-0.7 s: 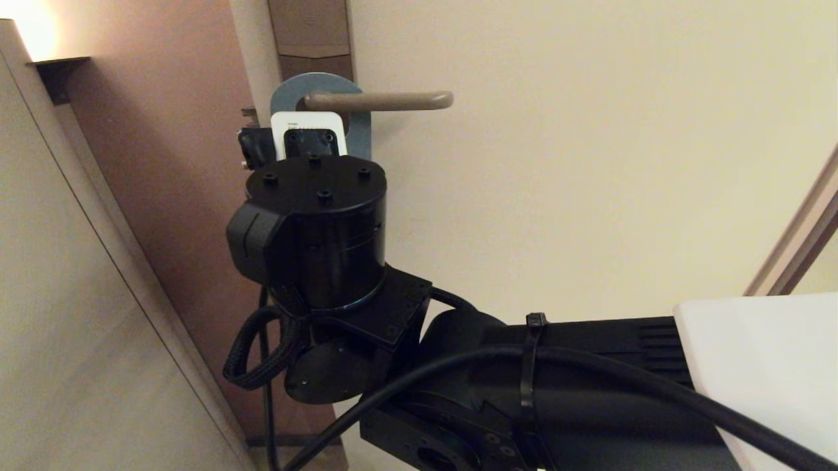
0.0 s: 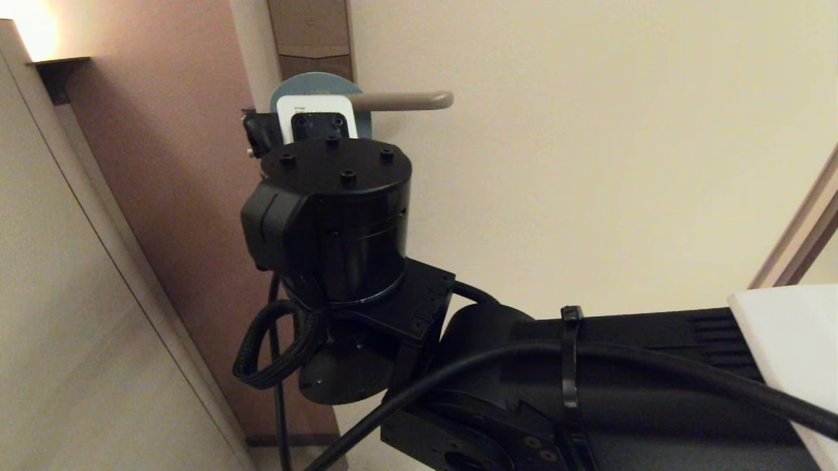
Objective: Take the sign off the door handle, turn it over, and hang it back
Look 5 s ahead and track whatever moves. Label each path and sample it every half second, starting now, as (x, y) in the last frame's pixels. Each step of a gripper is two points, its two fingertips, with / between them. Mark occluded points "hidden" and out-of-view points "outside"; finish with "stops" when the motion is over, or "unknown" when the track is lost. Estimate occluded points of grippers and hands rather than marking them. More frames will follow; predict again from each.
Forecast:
robot's right gripper: (307, 181)/(309, 181) (328, 178)/(330, 178) (371, 206)/(373, 206) (467, 239)/(469, 239) (572, 241)/(573, 240) (651, 259)/(652, 259) (716, 328)/(717, 328) (772, 422)/(773, 422) outside outside outside

